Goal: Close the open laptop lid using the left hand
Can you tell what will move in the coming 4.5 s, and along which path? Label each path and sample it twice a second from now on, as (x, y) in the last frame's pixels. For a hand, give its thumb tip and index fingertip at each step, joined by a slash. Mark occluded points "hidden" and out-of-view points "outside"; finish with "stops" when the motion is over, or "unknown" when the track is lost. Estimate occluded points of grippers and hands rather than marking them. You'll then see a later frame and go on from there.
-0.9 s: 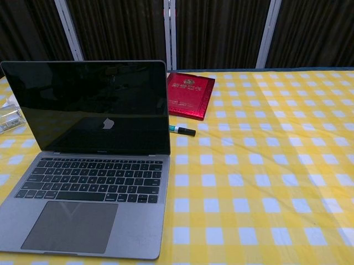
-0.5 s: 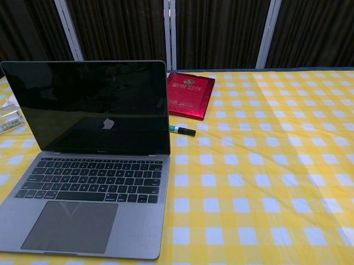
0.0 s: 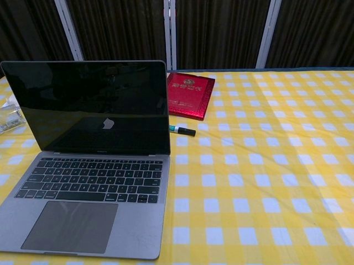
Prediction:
gray laptop lid: (94, 107) (94, 107) (94, 107) (90, 111) (85, 121) (79, 144) (77, 176) (82, 197) (85, 203) (85, 203)
left robot hand: outside (23, 40)/(67, 39) (33, 52)/(65, 60) (13, 57)/(53, 71) (1, 83)/(40, 93) (0, 127)/(39, 135) (5, 152)/(53, 173) (25, 185)/(66, 205) (29, 195)/(67, 215) (0, 119)/(51, 107)

